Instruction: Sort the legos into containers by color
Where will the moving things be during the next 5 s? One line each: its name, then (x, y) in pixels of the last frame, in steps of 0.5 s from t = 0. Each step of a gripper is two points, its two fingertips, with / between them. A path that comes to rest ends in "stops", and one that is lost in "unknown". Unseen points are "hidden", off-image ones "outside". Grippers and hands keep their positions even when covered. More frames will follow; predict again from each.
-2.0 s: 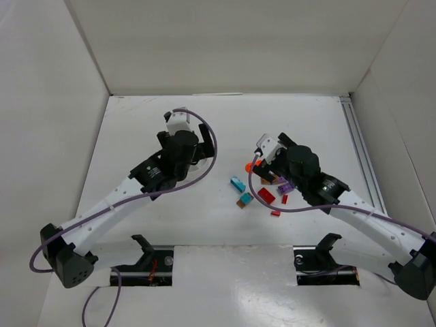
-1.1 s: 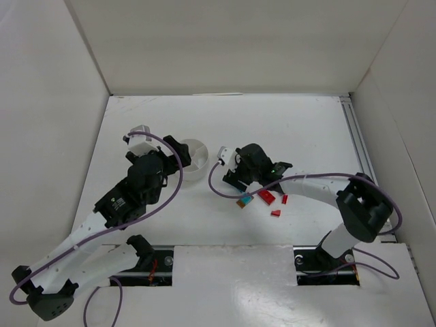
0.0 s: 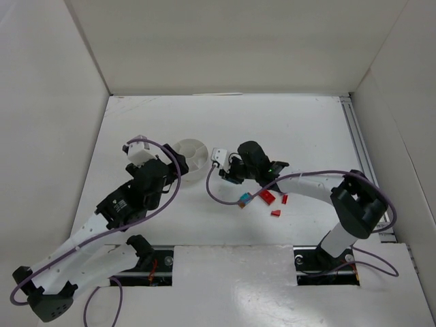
long teal brick: (229, 179) (194, 143) (181, 142) (172, 152) (176, 160) (180, 165) (187, 166) hidden (188, 167) stops
robot's left gripper: (159, 168)/(183, 156) (157, 174)/(179, 160) (152, 175)/(173, 159) (144, 177)/(163, 158) (144, 177)/(162, 158) (144, 177)/(162, 158) (147, 175)/(167, 159) (204, 172)/(228, 174) (236, 190)/(252, 202) (243, 192)/(253, 200) (245, 195)/(251, 199)
robot's right gripper: (222, 176)/(223, 170) (188, 142)/(189, 136) (176, 141)/(177, 135) (168, 151)/(169, 145) (172, 161)/(172, 155) (174, 167)/(175, 157) (179, 164)/(183, 138) (251, 146)/(269, 127) (295, 169)/(316, 157) (299, 176)/(320, 164) (300, 176)/(322, 165)

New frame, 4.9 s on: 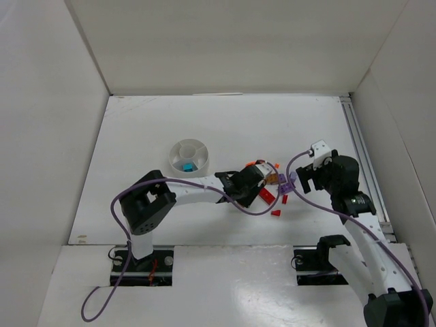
small square teal brick: hidden (255, 179) (260, 184) (261, 183) (261, 179) (261, 178) (260, 177) (253, 172) (241, 165) hidden hidden
flat brown plate: (245, 200) hidden (264, 189) (265, 186) (265, 181) (266, 179) (266, 178) (268, 173) (272, 169) (275, 168) (278, 167)
robot's left gripper: (245, 196)/(250, 200) (250, 175)/(254, 181) (263, 185)/(264, 192) (264, 183)/(265, 190) (263, 177)/(264, 185) (262, 176)/(263, 184) (262, 174)/(263, 182) (259, 173)/(261, 181) (223, 149)/(228, 154) (184, 152)/(190, 150) (181, 159)/(187, 157)
robot's right gripper: (301, 176)/(323, 165) (279, 183)/(291, 160) (270, 193)/(271, 167) (265, 193)/(263, 171) (262, 193)/(259, 171) (260, 190)/(258, 170) (259, 190)/(256, 170) (258, 184)/(256, 174) (268, 174)/(270, 165) (273, 171)/(276, 163) (273, 172)/(276, 163)

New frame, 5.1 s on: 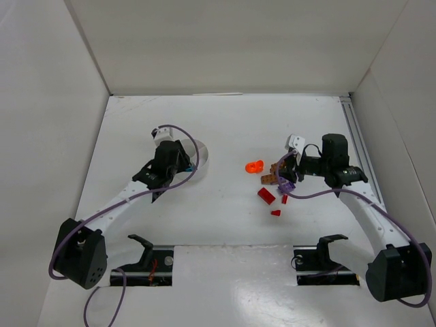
small square teal brick: hidden (176, 193) (167, 204) (166, 214) (171, 219) (179, 219) (184, 212) hidden hidden hidden hidden
robot's left gripper: (181, 159)/(187, 157) (177, 161)/(188, 157) (173, 164)/(188, 159) (157, 206)/(174, 189) (163, 216)/(180, 198) (177, 219)/(187, 211) (182, 217)/(186, 214) (184, 163)/(188, 160) (179, 157)/(183, 154) (179, 159)/(184, 157) (178, 166)/(182, 162)
robot's right gripper: (273, 172)/(276, 164) (274, 172)/(276, 164) (273, 172)/(276, 164) (270, 175)/(272, 167) stops

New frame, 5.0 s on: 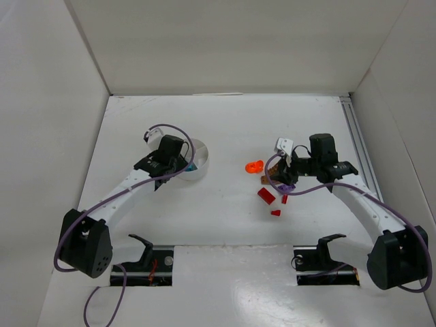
flat brown plate: (274, 170) (274, 170) (257, 163) (216, 145) (191, 144) (186, 147) (186, 150) (188, 151) hidden hidden hidden
robot's left gripper: (178, 166)/(182, 162) (176, 164)/(184, 158) (163, 165)/(183, 151) (149, 181)/(168, 164) (153, 190)/(171, 173) (158, 190)/(175, 173) (157, 189)/(175, 173) (162, 183)/(181, 170) (237, 176)/(253, 190) (266, 167)/(274, 182) (265, 170)/(272, 183)
robot's right gripper: (269, 177)/(271, 169) (269, 177)/(271, 169) (268, 174)/(271, 166) (219, 152)/(219, 143) (196, 150)/(195, 141) (192, 153)/(191, 145) (191, 160)/(191, 144) (209, 154)/(212, 129) (281, 157)/(297, 137) (303, 162)/(322, 144) (303, 163)/(322, 146)

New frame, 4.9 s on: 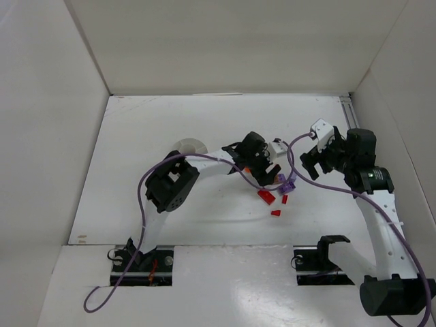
brown brick: (269, 179) hidden hidden (260, 164) (262, 161) hidden hidden (258, 148) (242, 136) (204, 138) (187, 140)
robot's left gripper: (265, 168)/(273, 182) (269, 175)/(273, 182) (264, 172)/(267, 178) (257, 161)/(261, 167) (259, 160)/(263, 166) (259, 155)/(263, 161) (258, 152)/(262, 158) (247, 145)/(264, 163) (169, 147)/(190, 138) (152, 182)/(168, 166) (153, 182)/(169, 166)
robot's right gripper: (303, 163)/(322, 146) (304, 164)/(323, 147) (304, 164)/(323, 147) (276, 168)/(286, 156) (272, 156)/(281, 148) (262, 157)/(269, 151) (262, 153)/(263, 151) (264, 148)/(266, 146) (234, 131)/(235, 127) (190, 141)/(191, 137) (189, 140)/(190, 137)

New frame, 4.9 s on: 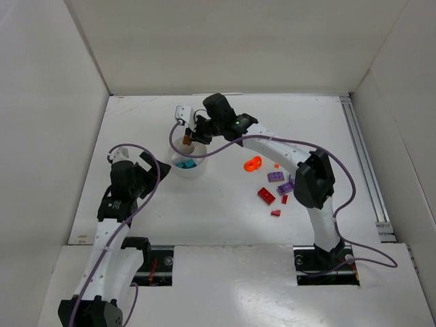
brown brick: (187, 139) (186, 146) (188, 149) hidden hidden (189, 149) stops
robot's left gripper: (153, 182)/(169, 166) (154, 181)/(170, 166) (156, 181)/(172, 167) (174, 167)/(191, 159) (239, 141)/(260, 148) (248, 151)/(265, 163) (253, 159)/(264, 169) (258, 159)/(263, 163) (258, 157)/(265, 162) (254, 152)/(261, 157) (254, 156)/(259, 160)
robot's right gripper: (190, 139)/(190, 136) (192, 150)/(192, 147) (191, 156)/(194, 135) (267, 135)/(284, 114) (310, 152)/(332, 137) (308, 155)/(329, 141) stops

